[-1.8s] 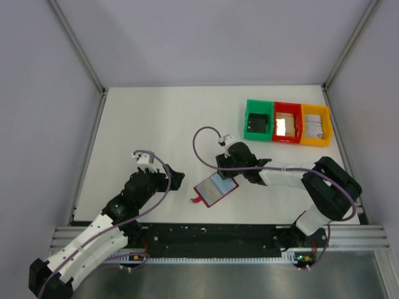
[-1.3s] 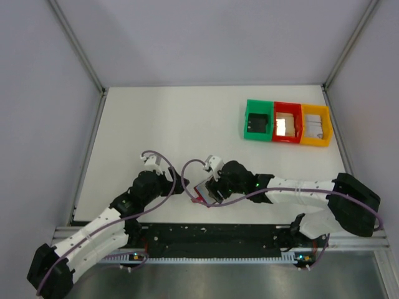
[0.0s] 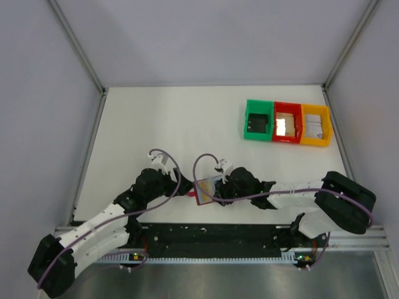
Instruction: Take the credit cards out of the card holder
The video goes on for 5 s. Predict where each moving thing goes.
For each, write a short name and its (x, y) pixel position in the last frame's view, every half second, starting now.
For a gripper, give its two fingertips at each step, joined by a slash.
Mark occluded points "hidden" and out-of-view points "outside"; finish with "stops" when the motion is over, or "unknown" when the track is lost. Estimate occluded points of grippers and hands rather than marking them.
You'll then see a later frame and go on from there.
robot's left gripper: (181, 185)/(195, 184) (200, 183)/(208, 182) (208, 181)/(216, 181) (197, 185)/(206, 184) (195, 192)/(200, 191) (198, 193)/(199, 193) stops
robot's right gripper: (213, 198)/(217, 194) (214, 196)/(220, 193) (225, 187)/(233, 184) (213, 184)/(220, 181) (212, 187)/(216, 186) (213, 189)/(216, 189) (213, 190)/(213, 190) (219, 188)/(219, 188) (215, 188)/(218, 188) (211, 185)/(214, 185) (211, 186)/(211, 186)

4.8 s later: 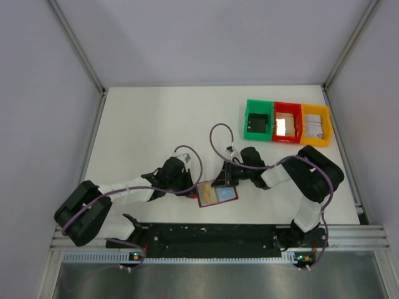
robot's left gripper: (198, 193)/(198, 193) (197, 193)/(197, 193) (195, 189)/(200, 188) (205, 184)/(205, 184) (204, 186)/(204, 186) stops
robot's right gripper: (211, 186)/(212, 186) (214, 187)/(214, 187) (215, 187)/(215, 187) (215, 187)/(215, 187) (215, 187)/(215, 187) (216, 187)/(216, 187) (217, 185)/(217, 185) (216, 188)/(218, 188) (215, 190)/(216, 190) (220, 189)/(220, 189) (219, 186)/(220, 186)

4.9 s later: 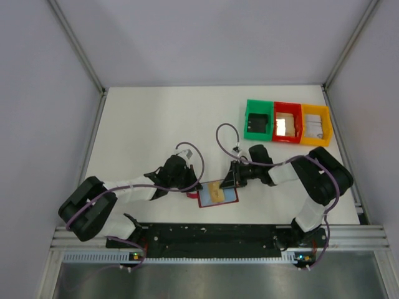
gold credit card: (216, 192) (214, 192) (220, 190) (222, 189) (223, 187) (224, 184) (224, 183) (223, 184) (223, 184) (222, 179) (220, 167)
robot's left gripper: (202, 188)/(202, 188) (202, 188)/(202, 188) (198, 190)/(199, 190) (199, 180)/(210, 184) (215, 176)/(220, 181) (212, 173)/(221, 178) (217, 167)/(222, 179) (219, 167)/(217, 180) (221, 174)/(219, 181) (220, 177)/(220, 177) (212, 166)/(212, 166)
robot's right gripper: (220, 187)/(221, 187) (218, 187)/(218, 187) (225, 183)/(225, 183) (228, 185)/(228, 185) (228, 180)/(228, 180) (228, 178)/(228, 178) (228, 178)/(228, 178) (227, 178)/(227, 178) (227, 179)/(227, 179) (227, 174)/(229, 173) (234, 156)/(239, 150)

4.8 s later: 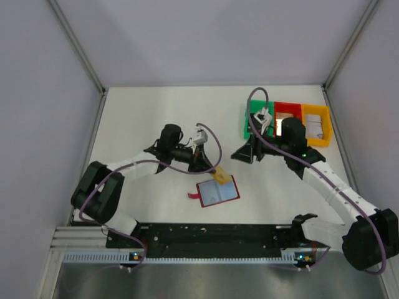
gold credit card: (221, 175) (218, 158) (234, 147) (251, 135) (267, 123) (279, 124) (284, 125) (286, 125) (286, 125) hidden (286, 125)
robot's left gripper: (216, 172)/(216, 172) (210, 158)/(210, 158) (213, 157)/(213, 157) (210, 152)/(214, 162) (171, 152)/(187, 163) (167, 162)/(185, 172) (175, 162)/(191, 174) (175, 162)/(192, 174) (175, 161)/(192, 173) (170, 167)/(187, 172) (168, 183)/(185, 184)
robot's right gripper: (231, 156)/(236, 152) (234, 159)/(237, 153) (231, 156)/(232, 151) (234, 151)/(234, 151) (271, 122)/(271, 122) (297, 115)/(297, 115) (291, 121)/(291, 121) (286, 126)/(286, 126) (287, 120)/(297, 119) (243, 141)/(258, 132) (208, 198)/(218, 184)

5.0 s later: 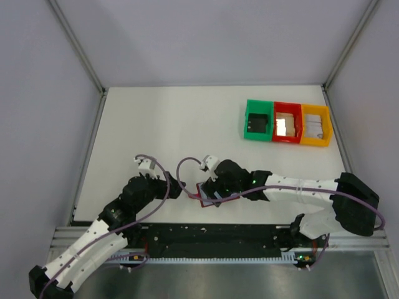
robot's left gripper: (168, 183)/(185, 183) (171, 194)/(186, 193) (174, 193)/(189, 192) (178, 188)/(192, 189) (182, 186)/(196, 188) (187, 186)/(200, 187) (196, 180)/(210, 179) (196, 183)/(211, 182) (180, 180)/(195, 179) (174, 182)/(188, 180) (177, 184)/(191, 183)
robot's right gripper: (208, 198)/(219, 184) (208, 202)/(219, 189) (208, 204)/(219, 192) (205, 200)/(216, 190) (210, 194)/(211, 193) (211, 193)/(211, 193) (210, 195)/(210, 195) (215, 194)/(215, 194) (200, 194)/(209, 186) (207, 204)/(216, 192) (206, 198)/(211, 192)

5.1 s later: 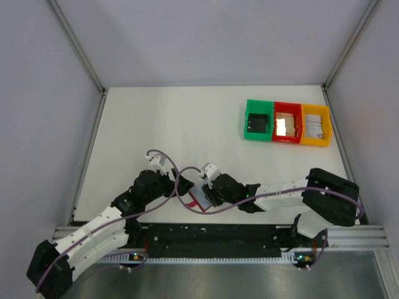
robot's left gripper: (180, 185)/(194, 184) (190, 184)/(204, 182) (196, 185)/(209, 183) (202, 182)/(213, 181) (205, 182)/(216, 180) (203, 183)/(215, 181) (200, 187)/(213, 184) (203, 191)/(216, 189) (213, 186)/(226, 183) (205, 181)/(217, 179) (193, 188)/(207, 185)
robot's right gripper: (206, 197)/(210, 192) (206, 196)/(209, 193) (206, 196)/(209, 193) (206, 199)/(214, 190) (210, 195)/(221, 186) (217, 195)/(228, 185) (218, 195)/(229, 186) (218, 195)/(229, 185) (221, 190)/(233, 181) (220, 197)/(228, 189) (217, 199)/(223, 191)

